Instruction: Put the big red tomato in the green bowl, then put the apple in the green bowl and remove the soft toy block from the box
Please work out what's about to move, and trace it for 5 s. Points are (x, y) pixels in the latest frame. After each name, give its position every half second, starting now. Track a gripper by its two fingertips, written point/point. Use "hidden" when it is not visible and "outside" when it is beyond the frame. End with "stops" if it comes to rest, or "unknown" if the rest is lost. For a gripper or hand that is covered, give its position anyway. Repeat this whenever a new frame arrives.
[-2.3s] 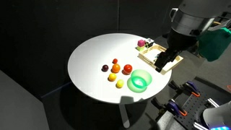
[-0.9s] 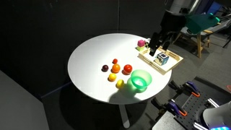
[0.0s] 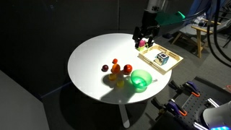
gripper: (149, 45)/(138, 48) (143, 46)/(132, 49) (141, 48)/(131, 52) (140, 53)/(130, 56) (139, 53)/(130, 57) (139, 54)/(129, 58) (136, 57)/(127, 62) (134, 58)/(127, 64) (131, 59)/(125, 65) (130, 61)/(123, 67) (129, 63)/(123, 68)

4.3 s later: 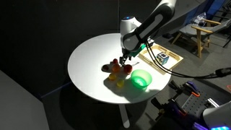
big red tomato: (128, 69) (128, 69) (128, 69) (128, 68) (128, 67) (128, 66) (129, 63) (134, 64) (140, 68) (145, 74) (141, 77)
gripper: (130, 60)/(124, 66) (129, 62)/(123, 68) (130, 63)/(123, 69) (129, 65)/(124, 69) (129, 64)/(124, 69) (129, 62)/(124, 66) (130, 58)/(125, 63) (135, 58)/(129, 64) (142, 62)/(137, 68) (146, 69)/(141, 75) (144, 73)/(139, 79)

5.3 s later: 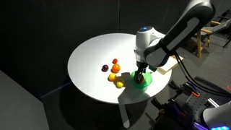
gripper: (144, 73)/(139, 80) (144, 73)/(138, 80) (142, 68)/(136, 75) (138, 64)/(130, 70) (131, 63)/(124, 69) (126, 64)/(120, 71) (123, 66)/(118, 74) (120, 68)/(116, 76) (119, 68)/(115, 76) (118, 68)/(114, 76) (115, 70)/(111, 78)

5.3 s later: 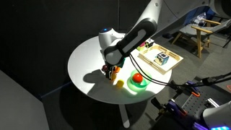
yellow apple: (112, 77) (112, 77) (112, 77) (113, 75) (114, 73) (121, 73) (130, 72) (137, 73) (142, 76) (143, 81) (143, 82)
gripper: (115, 71)/(111, 79) (115, 72)/(111, 80) (114, 74)/(112, 79) (114, 72)/(112, 77) (116, 69)/(113, 75) (122, 67)/(119, 73) (132, 68)/(128, 73) (141, 69)/(136, 74) (146, 72)/(141, 77) (147, 73)/(140, 79) (147, 70)/(138, 76)

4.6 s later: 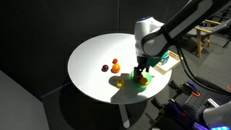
gripper: (147, 72)/(139, 79) (147, 68)/(138, 74) (148, 62)/(139, 66) (153, 57)/(143, 61) (157, 53)/(148, 56) (161, 50)/(153, 54) (161, 48)/(154, 52) (161, 48)/(154, 52) (165, 47)/(158, 51) (167, 50)/(159, 53) (168, 51)/(160, 54)

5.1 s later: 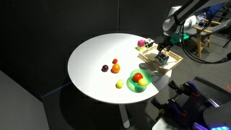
blue patterned soft toy block: (162, 58) (162, 58) (162, 58) (162, 58) (161, 59) (159, 58) (153, 57) (148, 55) (144, 56) (140, 59) (138, 61)
gripper: (168, 52)/(160, 54) (169, 54)/(161, 56) (169, 55)/(161, 57) (168, 56)/(160, 58) (167, 57)/(161, 58) (163, 55)/(161, 56) (157, 51)/(156, 52) (151, 52)/(150, 52) (146, 53)/(145, 54) (142, 56)/(141, 57) (141, 57)/(139, 59)

